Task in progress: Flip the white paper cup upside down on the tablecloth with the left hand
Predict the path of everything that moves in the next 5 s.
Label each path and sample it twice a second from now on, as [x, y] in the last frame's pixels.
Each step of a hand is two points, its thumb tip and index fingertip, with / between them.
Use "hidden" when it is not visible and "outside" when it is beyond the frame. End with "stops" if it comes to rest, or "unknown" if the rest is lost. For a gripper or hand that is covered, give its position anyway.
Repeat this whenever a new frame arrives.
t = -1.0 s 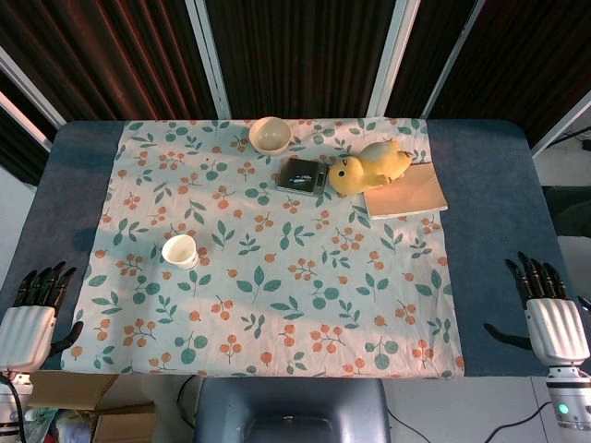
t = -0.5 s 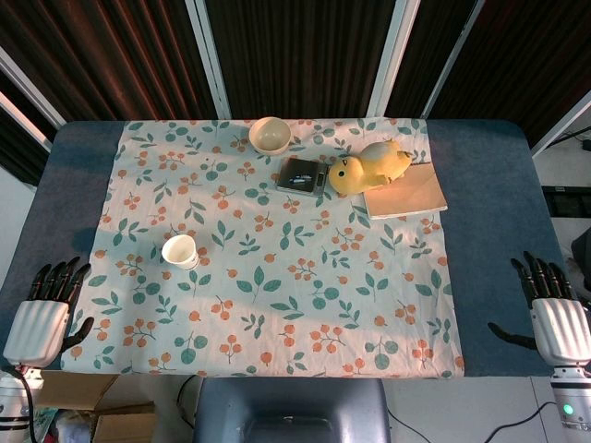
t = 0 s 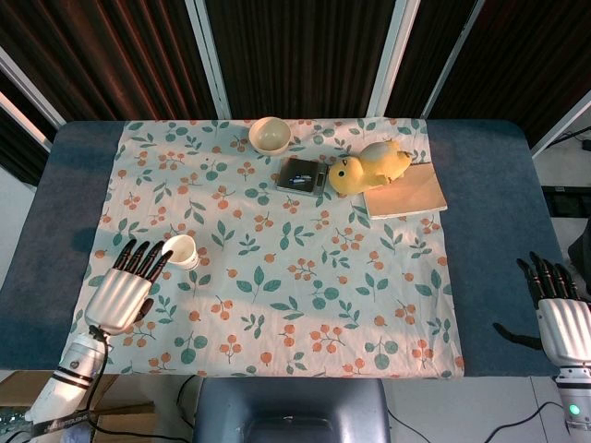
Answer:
white paper cup: [181, 252] [181, 252] [181, 252] [182, 252] hidden [222, 258] [212, 261] [213, 257] [214, 254] hidden hidden
left robot hand: [151, 300]/[172, 251] [199, 277]/[222, 238] [199, 272]/[222, 238] [196, 269]/[212, 237] [198, 268]/[212, 240] [213, 268]/[223, 236] [210, 272]/[211, 237] [199, 274]/[206, 229] [204, 273]/[224, 235] [219, 270]/[238, 239] [218, 268]/[233, 243]
right robot hand: [494, 324]/[517, 259] [497, 325]/[521, 261] [497, 323]/[523, 260] [501, 322]/[529, 258] [502, 322]/[529, 258] [499, 322]/[523, 258] [499, 322]/[524, 258] [499, 322]/[523, 258] [499, 323]/[523, 260] [503, 324]/[528, 260] [505, 324]/[531, 260]

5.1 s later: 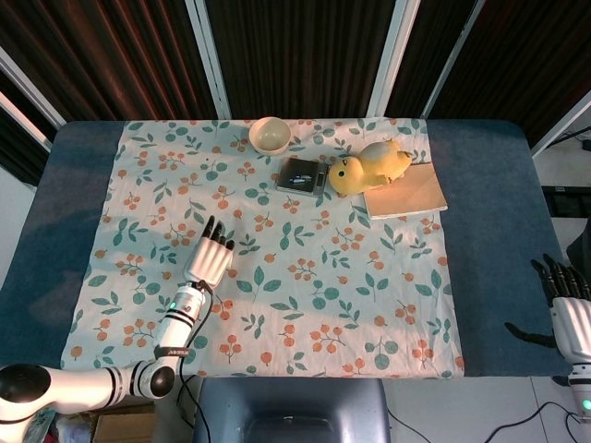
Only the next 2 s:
white paper cup: hidden [226, 249] [216, 243] [209, 247] [212, 258]
left robot hand: [218, 268]/[232, 244] [223, 263]/[233, 234] [216, 252]/[213, 223] [209, 255]/[203, 223] [212, 258]/[204, 221]

